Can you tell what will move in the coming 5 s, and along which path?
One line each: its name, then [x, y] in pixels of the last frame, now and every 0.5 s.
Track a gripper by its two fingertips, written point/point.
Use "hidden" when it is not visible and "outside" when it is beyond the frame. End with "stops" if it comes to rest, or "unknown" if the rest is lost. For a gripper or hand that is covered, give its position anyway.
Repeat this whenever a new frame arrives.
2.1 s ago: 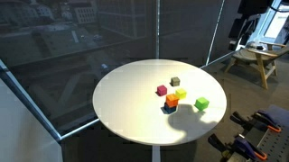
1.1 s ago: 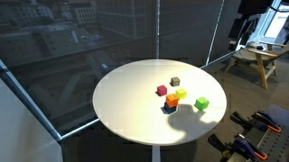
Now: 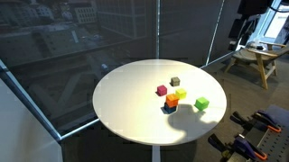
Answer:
gripper: [242, 46]/[232, 51] [236, 44]/[225, 49] [219, 42]/[208, 46] [203, 48]/[193, 51] [193, 54]/[182, 57] [186, 57]/[176, 62] [184, 65]/[173, 70] [182, 72]/[172, 78] [182, 77]/[172, 82] [182, 77]/[172, 83] [180, 81]/[171, 87]

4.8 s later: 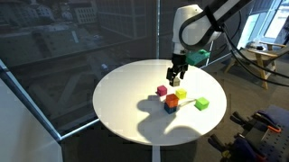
orange cube: [172, 100] [172, 100] [172, 100] [172, 100] [172, 100] [172, 100] [172, 100] [173, 100] [173, 95] [174, 91] [176, 87]
gripper: [181, 79]/[172, 85] [179, 84]/[170, 90] [179, 91]/[170, 98] [179, 94]/[167, 98] [177, 92]/[165, 96] [178, 94]/[166, 98] [178, 96]/[166, 99] [175, 99]/[168, 101] [176, 99]/[169, 101] [175, 91]/[169, 93] [178, 86]/[172, 88]

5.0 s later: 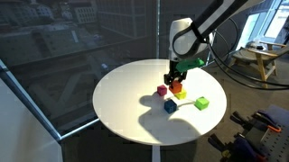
orange cube: [176, 87] [180, 83] [183, 82] [184, 83] [184, 83] [185, 84] [182, 84] [181, 85] stops
gripper: [178, 86]/[172, 88] [183, 83]/[176, 85] [186, 82]/[180, 83] [189, 82]/[183, 84] [189, 84]/[183, 85] [187, 84]/[181, 85] [184, 83]/[179, 85] [183, 84]/[178, 86] stops

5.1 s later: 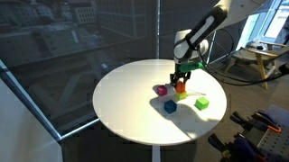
gripper: [184, 85]/[176, 87] [186, 84]/[174, 86] [185, 81]/[174, 83] [188, 78]/[176, 81] [191, 81]/[179, 84] [189, 80]/[177, 84] [187, 80]/[175, 84] [185, 81]/[173, 85] [185, 82]/[173, 86] [184, 82]/[173, 86] [181, 83]/[170, 88]

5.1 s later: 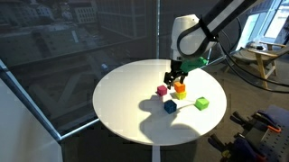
gripper: [181, 83]/[170, 88] [180, 85]/[168, 90] [179, 89]/[168, 94] [179, 91]/[168, 96] [180, 92]/[168, 97] [180, 94]/[169, 99] [178, 96]/[167, 101] [176, 98]/[165, 103] [176, 99]/[165, 105] stops

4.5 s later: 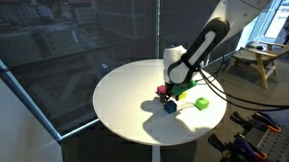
dark blue cube: [170, 107] [171, 107] [171, 107] [170, 105] [170, 104] [168, 102] [167, 98] [166, 95] [165, 91] [166, 88] [168, 86]
gripper: [177, 100]/[166, 106] [177, 101]/[166, 106] [176, 102]/[168, 107] [175, 103]/[168, 106] [174, 102]/[168, 105] [172, 98]/[166, 102] [171, 94]/[165, 97] [170, 91]/[163, 94] [169, 88]/[163, 91] [170, 84]/[163, 87] [171, 82]/[164, 85]

